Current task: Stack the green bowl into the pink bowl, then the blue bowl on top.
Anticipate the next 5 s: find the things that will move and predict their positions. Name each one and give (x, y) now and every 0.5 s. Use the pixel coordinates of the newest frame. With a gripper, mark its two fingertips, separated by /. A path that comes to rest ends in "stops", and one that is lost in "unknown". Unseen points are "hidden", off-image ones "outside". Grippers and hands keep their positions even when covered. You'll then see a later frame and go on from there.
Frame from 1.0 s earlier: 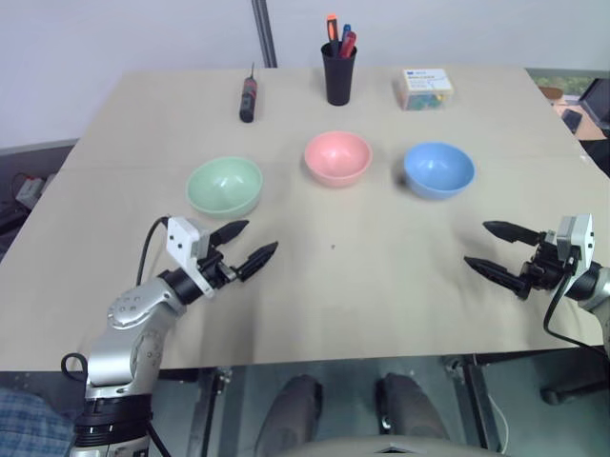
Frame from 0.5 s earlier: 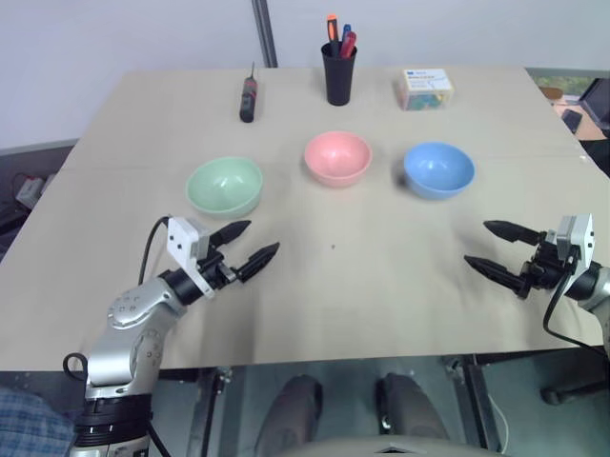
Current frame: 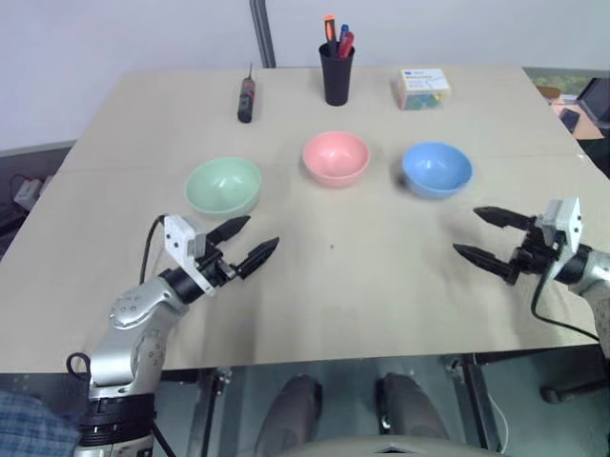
pink bowl: (337, 158) (337, 158) (331, 157) (338, 162) (348, 197) (357, 223) (362, 232) (365, 239) stops
green bowl: (224, 187) (224, 187) (214, 189) (216, 189) (221, 187) (217, 189) (217, 189) (217, 189) (244, 180) (272, 172) (335, 176)
left gripper: (251, 216)/(279, 237) (231, 192)/(265, 208) (231, 201)/(268, 219) (234, 202)/(272, 220) (243, 196)/(278, 218) (235, 188)/(269, 213) (225, 183)/(258, 210) (203, 182)/(235, 208) (238, 185)/(263, 206) (273, 188)/(291, 203) (334, 202)/(343, 216)
right gripper: (473, 209)/(453, 245) (354, 174)/(347, 219) (333, 172)/(328, 200) (337, 183)/(333, 195) (356, 220)/(351, 230) (394, 222)/(386, 245) (433, 200)/(419, 235) (471, 191)/(453, 236) (467, 197)/(450, 244) (463, 203)/(448, 252) (459, 208)/(445, 258)

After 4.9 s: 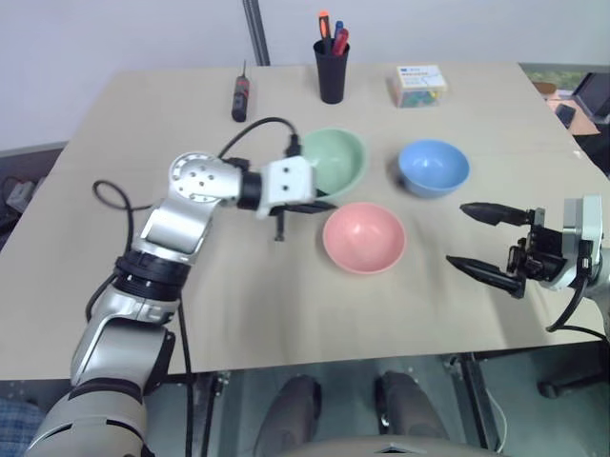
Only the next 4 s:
green bowl: (329, 165) (359, 223) (364, 234) stops
blue bowl: (435, 169) (432, 168) (432, 168) (432, 168) (432, 168) (432, 167) (394, 165) (377, 196) (370, 228)
left gripper: (326, 194)/(338, 207) (367, 232)/(363, 253) (328, 191)/(331, 218) (260, 191)/(271, 217) (212, 213)/(227, 238) (211, 204)/(229, 232) (221, 202)/(238, 231) (225, 199)/(242, 225) (223, 199)/(241, 221)
right gripper: (459, 207)/(445, 257) (458, 211)/(444, 263) (452, 195)/(440, 245) (433, 177)/(422, 220) (415, 170)/(405, 208) (420, 181)/(410, 197) (401, 187)/(387, 206) (396, 180)/(386, 209) (423, 176)/(416, 208)

